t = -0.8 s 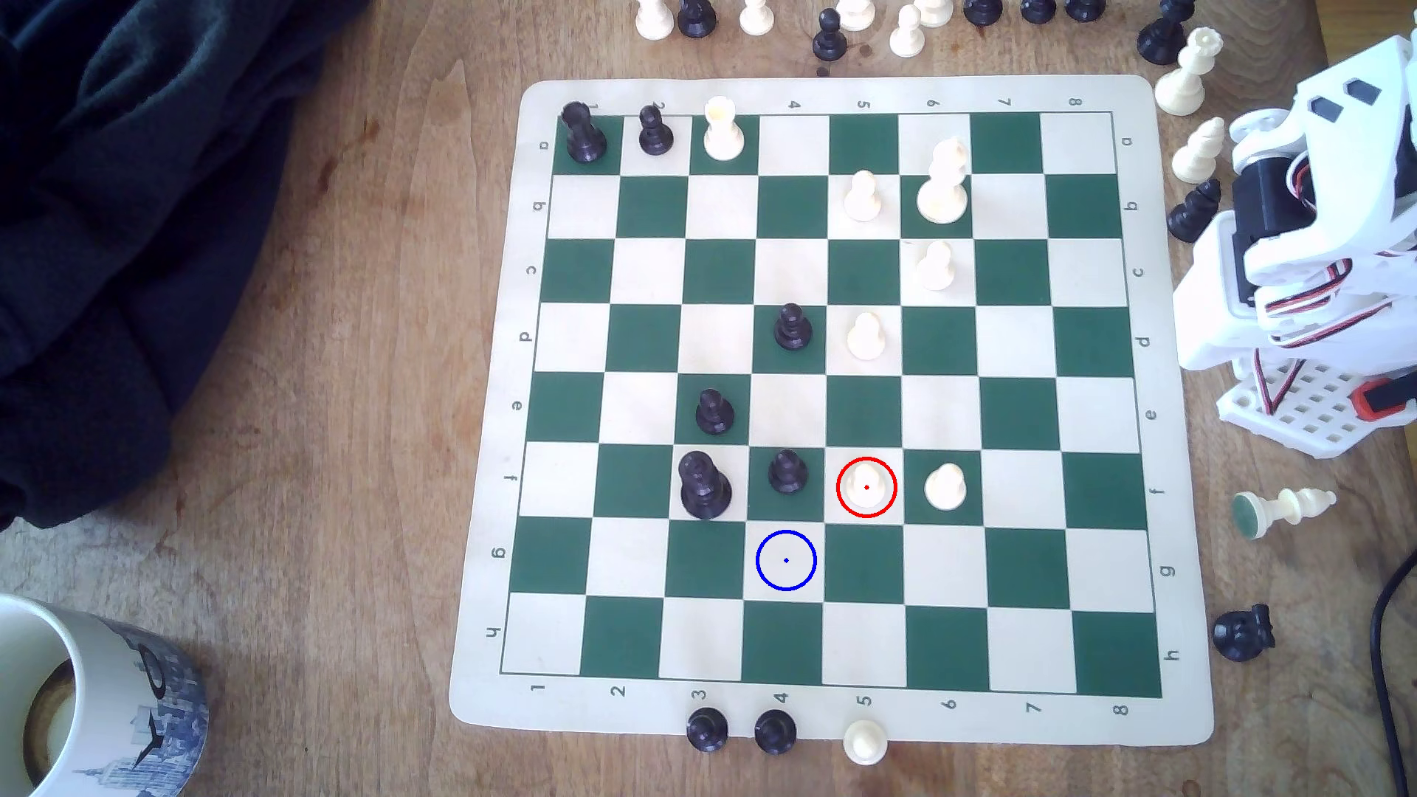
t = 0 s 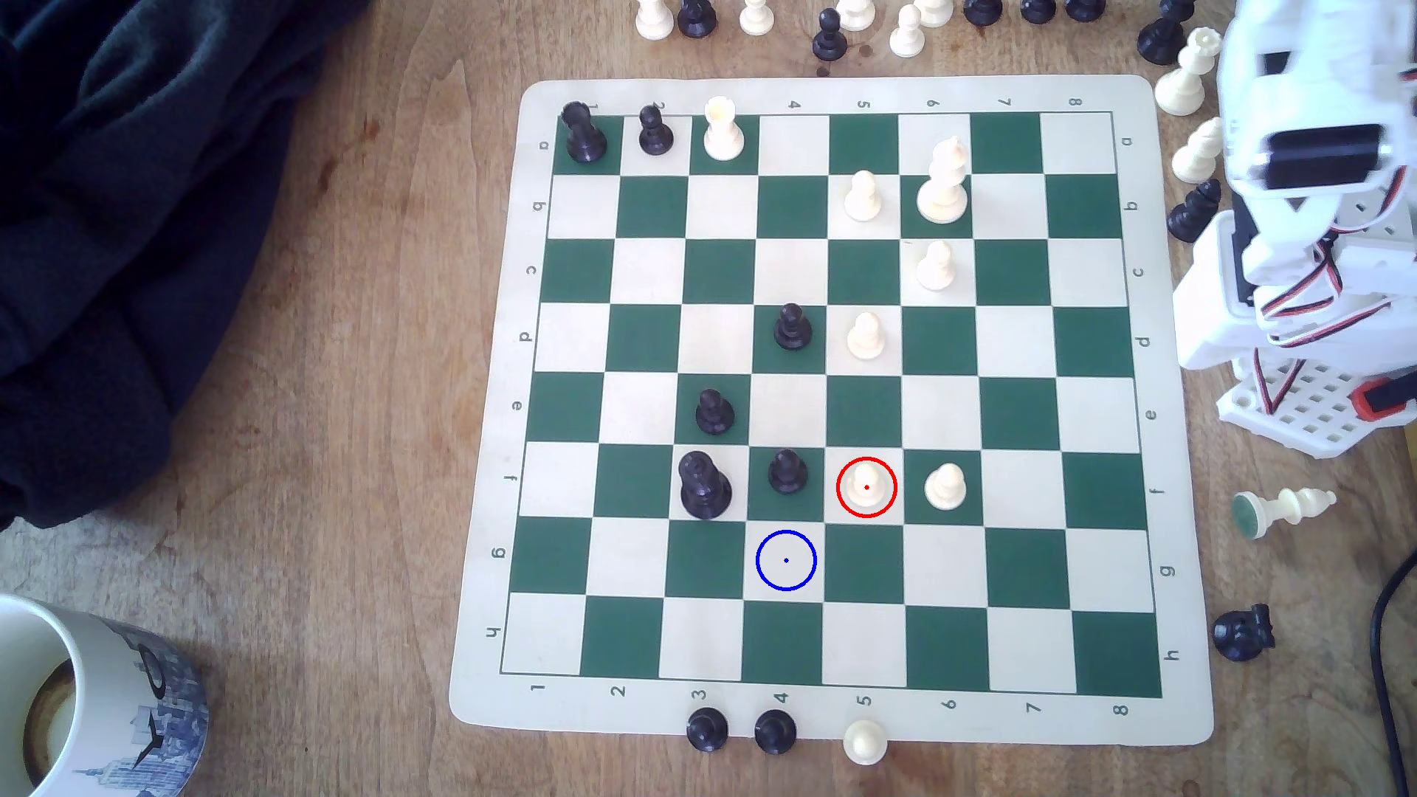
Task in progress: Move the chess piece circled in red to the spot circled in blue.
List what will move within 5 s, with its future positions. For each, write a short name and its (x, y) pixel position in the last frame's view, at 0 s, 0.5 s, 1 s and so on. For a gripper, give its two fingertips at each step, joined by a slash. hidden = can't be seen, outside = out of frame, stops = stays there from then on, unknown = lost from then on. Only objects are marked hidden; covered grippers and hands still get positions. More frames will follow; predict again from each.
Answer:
gripper: outside (846, 79)/(843, 93) (873, 280)/(900, 289) (891, 379)/(935, 382) (884, 423)/(930, 419) (862, 476)/(907, 471) (859, 481)/(903, 476) (852, 480)/(895, 475) (855, 481)/(892, 477) (850, 485)/(878, 482) (839, 492)/(852, 491)

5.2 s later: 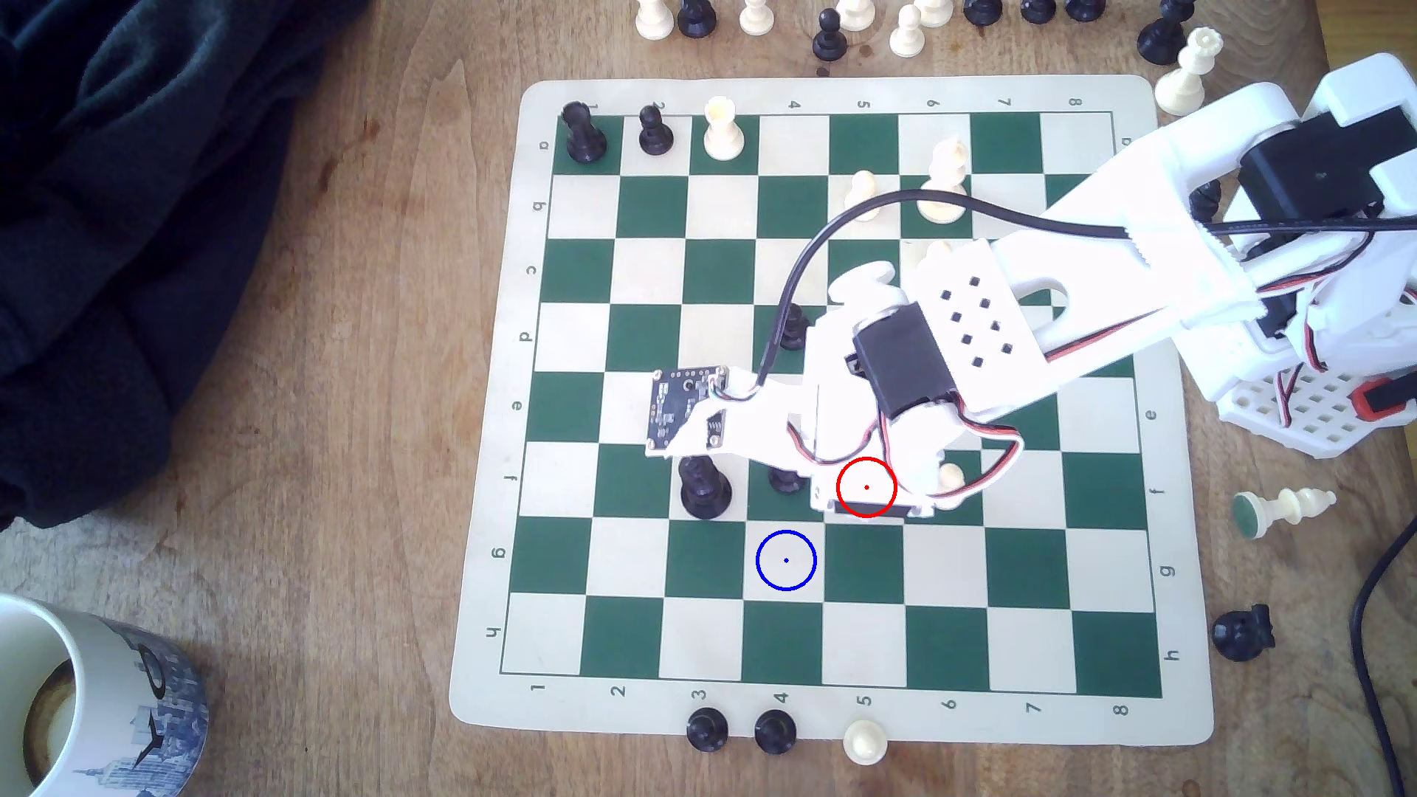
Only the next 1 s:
gripper: (847, 497)/(859, 496) (816, 550)/(828, 547) (772, 568)/(785, 566)

